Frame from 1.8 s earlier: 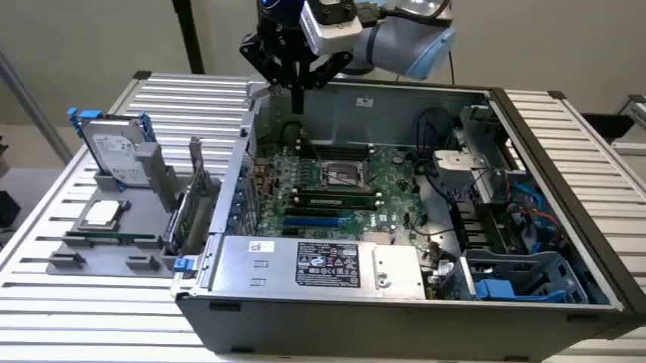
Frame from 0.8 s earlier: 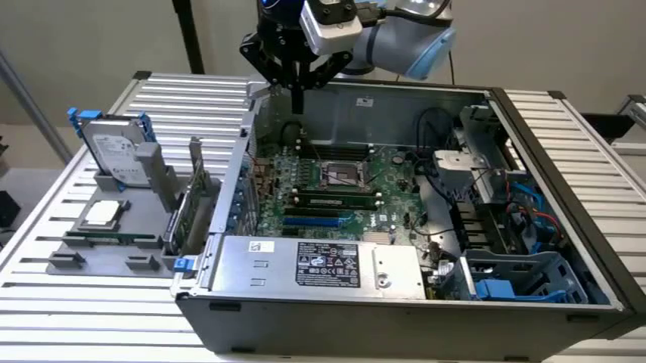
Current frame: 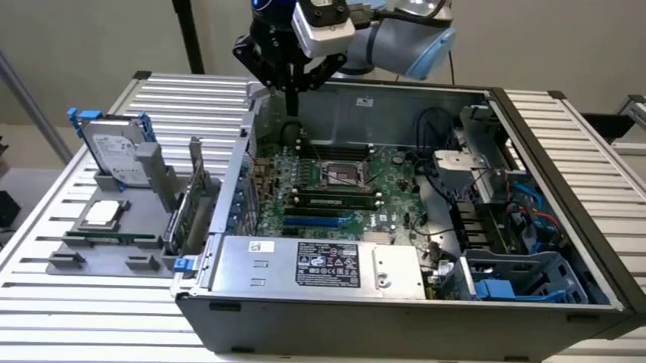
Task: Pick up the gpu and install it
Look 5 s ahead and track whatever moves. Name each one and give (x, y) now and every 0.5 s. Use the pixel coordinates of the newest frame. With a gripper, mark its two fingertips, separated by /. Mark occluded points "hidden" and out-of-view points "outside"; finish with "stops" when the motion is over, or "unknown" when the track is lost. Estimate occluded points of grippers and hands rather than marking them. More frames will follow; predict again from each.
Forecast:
black two-finger gripper: (290, 115)/(296, 115) (272, 120)/(278, 120) (254, 125)/(260, 124) (235, 127)/(242, 126) (216, 129)/(223, 128) (197, 132)/(204, 131) (180, 135)/(187, 134) (167, 139)/(174, 138) (157, 141)/(165, 140) stops

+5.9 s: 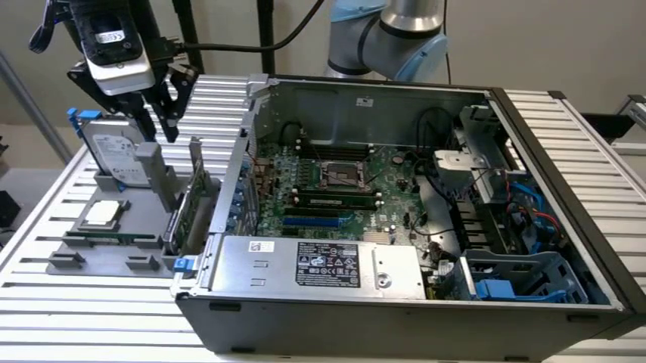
black two-finger gripper: (150, 142)/(173, 140) (145, 140)/(178, 140) (144, 144)/(181, 145) (146, 149)/(182, 150) (148, 153)/(183, 155) (150, 158)/(185, 160) (153, 163)/(187, 165) (155, 168)/(188, 170) (157, 173)/(190, 175) (159, 178)/(191, 180) (162, 183)/(192, 185)

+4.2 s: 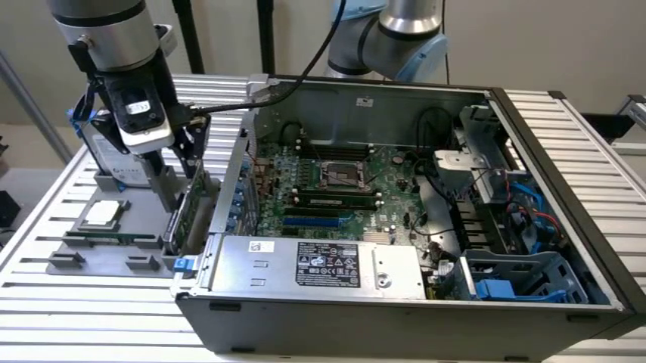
black two-finger gripper: (157, 175)/(191, 177) (160, 180)/(192, 182) (163, 185)/(193, 187) (165, 189)/(194, 190) (167, 193)/(195, 194) (169, 197)/(196, 198) (170, 201)/(197, 202) (172, 205)/(198, 206) stops

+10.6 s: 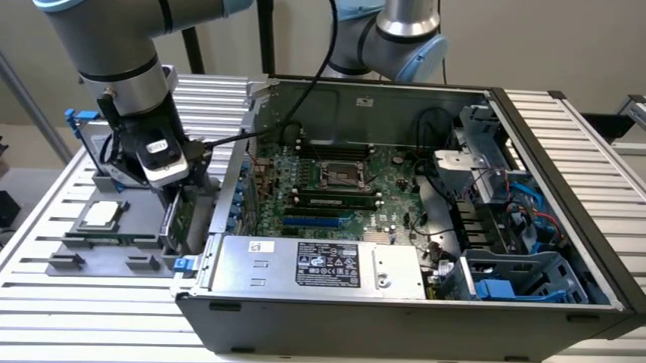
graphics card: (183, 203) (180, 194) (178, 185) (175, 176) (173, 167) (174, 157) (178, 145) (191, 129) (205, 120) (221, 114) (240, 115)
black two-finger gripper: (174, 198)/(188, 198) (171, 187)/(185, 187) (168, 176)/(183, 176) (165, 165)/(181, 165) (162, 155)/(179, 154) (163, 142)/(180, 141) (167, 129)/(185, 128) (179, 113)/(198, 113) (195, 103)/(214, 103) (213, 96)/(232, 96) (234, 97)/(252, 97)

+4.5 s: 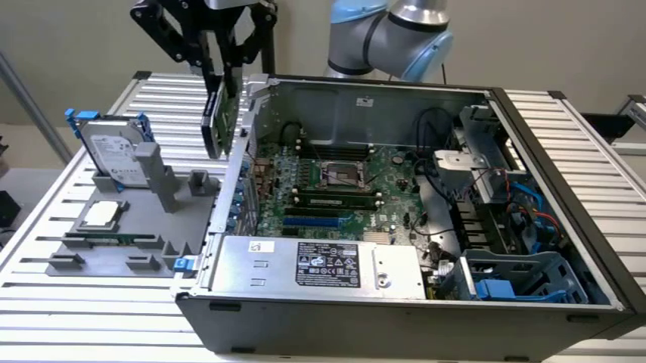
graphics card: (221, 114) (240, 115) (260, 118) (281, 124) (298, 131) (311, 137) (322, 142) (333, 147) (341, 151) stops
black two-finger gripper: (213, 96)/(232, 96) (234, 97)/(252, 97) (254, 102)/(273, 102) (274, 108)/(292, 109) (289, 116)/(308, 117) (302, 123)/(320, 124) (314, 129)/(331, 130) (325, 136)/(341, 137) (333, 140)/(349, 141) stops

